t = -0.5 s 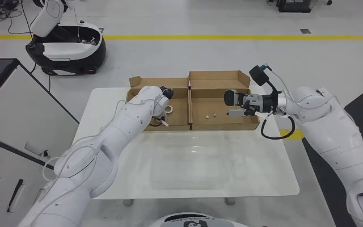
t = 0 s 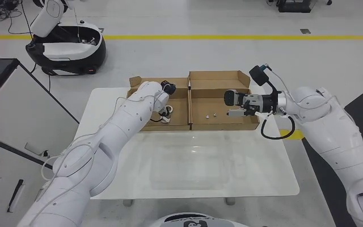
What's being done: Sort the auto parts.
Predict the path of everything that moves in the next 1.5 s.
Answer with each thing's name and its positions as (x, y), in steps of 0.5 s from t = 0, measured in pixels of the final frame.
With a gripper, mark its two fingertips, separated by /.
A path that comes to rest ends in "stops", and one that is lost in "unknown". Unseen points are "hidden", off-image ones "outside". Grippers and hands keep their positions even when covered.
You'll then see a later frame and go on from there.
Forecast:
robot's left gripper: (148, 103)/(170, 118) (148, 102)/(170, 118) (154, 96)/(176, 113) (163, 99)/(182, 120)

